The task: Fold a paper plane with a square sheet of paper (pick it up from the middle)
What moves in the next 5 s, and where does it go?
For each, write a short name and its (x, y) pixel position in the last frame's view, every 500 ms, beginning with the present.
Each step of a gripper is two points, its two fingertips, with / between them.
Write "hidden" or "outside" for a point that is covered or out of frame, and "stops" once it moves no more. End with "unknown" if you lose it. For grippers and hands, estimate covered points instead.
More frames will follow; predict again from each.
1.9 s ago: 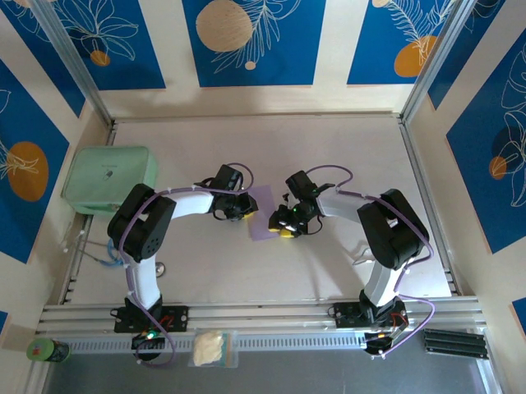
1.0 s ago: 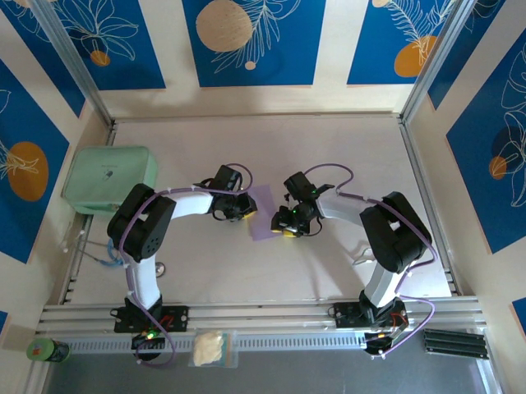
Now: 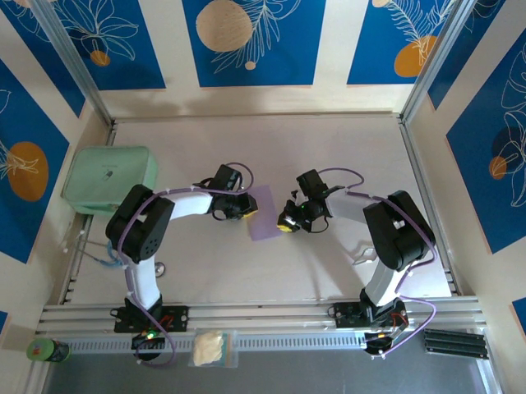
robot's right gripper: (280, 226)/(280, 226) (280, 226)/(280, 226) (266, 217)/(266, 218) (260, 216)/(261, 216) stops

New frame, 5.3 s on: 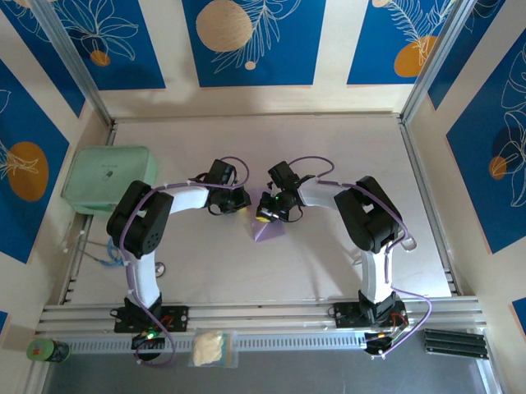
robot's left gripper: (247, 206)/(249, 205) (247, 205)/(250, 204) (235, 190)/(241, 186) (244, 206)/(246, 205) (251, 215)/(252, 215) (250, 218)/(251, 218) (250, 218)/(250, 218) (250, 218)/(251, 217) (250, 216)/(250, 216) (254, 212)/(255, 211) (257, 221)/(258, 221)

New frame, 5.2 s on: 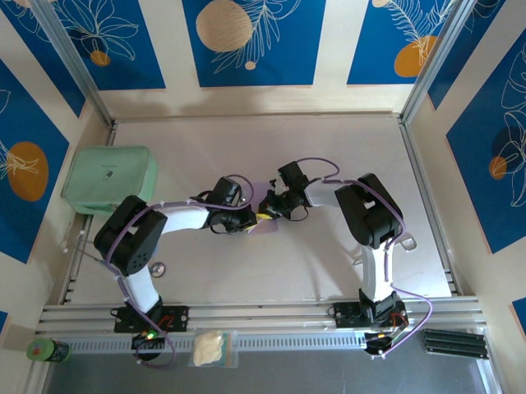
robot's left gripper: (256, 224)/(257, 224) (254, 228)/(255, 228) (249, 233)/(250, 233) (248, 228)/(249, 228) stops
robot's right gripper: (260, 214)/(260, 214) (260, 214)/(260, 214) (260, 214)/(260, 214) (260, 214)/(260, 214) (260, 214)/(260, 214) (256, 213)/(256, 213) (256, 219)/(256, 220) (257, 219)/(257, 219) (262, 213)/(262, 213) (283, 192)/(283, 192) (260, 210)/(260, 210)

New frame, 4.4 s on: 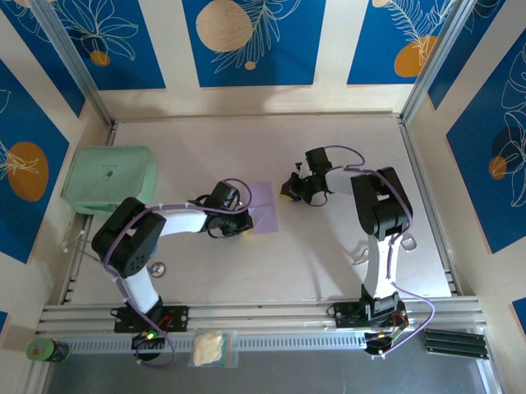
robot's left gripper: (251, 228)/(252, 228) (251, 229)/(251, 229) (254, 225)/(254, 224) (259, 223)/(259, 223) (247, 238)/(248, 237) (244, 222)/(249, 221) (249, 209)/(251, 208) (247, 209)/(247, 209) stops
robot's right gripper: (281, 195)/(281, 195) (262, 206)/(262, 206) (261, 213)/(262, 213) (262, 213)/(262, 213) (261, 215)/(261, 215) (261, 208)/(263, 209) (268, 205)/(275, 211) (268, 207)/(276, 212) (267, 210)/(273, 214) (265, 210)/(271, 214) (260, 208)/(264, 210)

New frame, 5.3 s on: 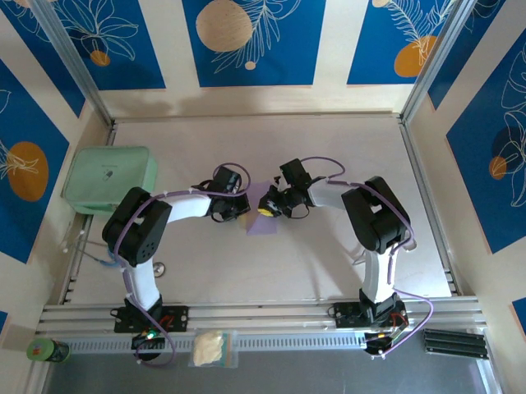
purple folded paper: (261, 209) (257, 192) (250, 183) (249, 181) (242, 186) (234, 194) (228, 202) (229, 205) (229, 205) (238, 207) (250, 209)
robot's left gripper: (246, 209)/(247, 209) (225, 193)/(239, 184) (235, 196)/(245, 184) (242, 187)/(246, 182) (242, 188)/(242, 187) (218, 185)/(219, 184) (227, 204)/(232, 206) (223, 206)/(241, 202) (181, 211)/(203, 196) (181, 211)/(203, 194) (197, 214)/(217, 199)
robot's right gripper: (260, 210)/(261, 211) (260, 193)/(260, 193) (253, 182)/(253, 182) (251, 180)/(251, 180) (255, 179)/(259, 184) (280, 172)/(292, 179) (304, 181)/(315, 190) (293, 183)/(306, 192) (229, 204)/(242, 207) (225, 216)/(238, 216) (252, 219)/(263, 216)

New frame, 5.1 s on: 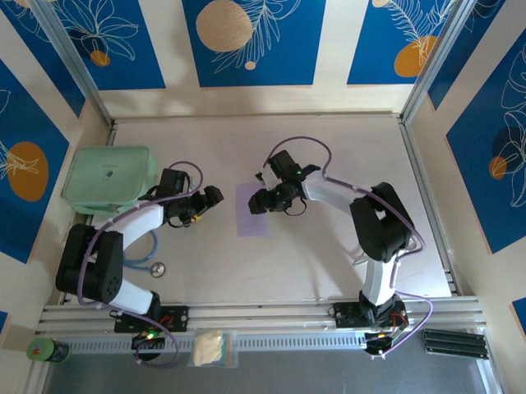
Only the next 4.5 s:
robot's left gripper: (202, 215)/(221, 200) (222, 220)/(240, 208) (229, 221)/(241, 212) (235, 210)/(243, 204) (236, 211)/(244, 206) (236, 212)/(244, 208) (240, 218)/(248, 214) (241, 220)/(247, 217) (239, 213)/(242, 211) (241, 208)/(241, 208)

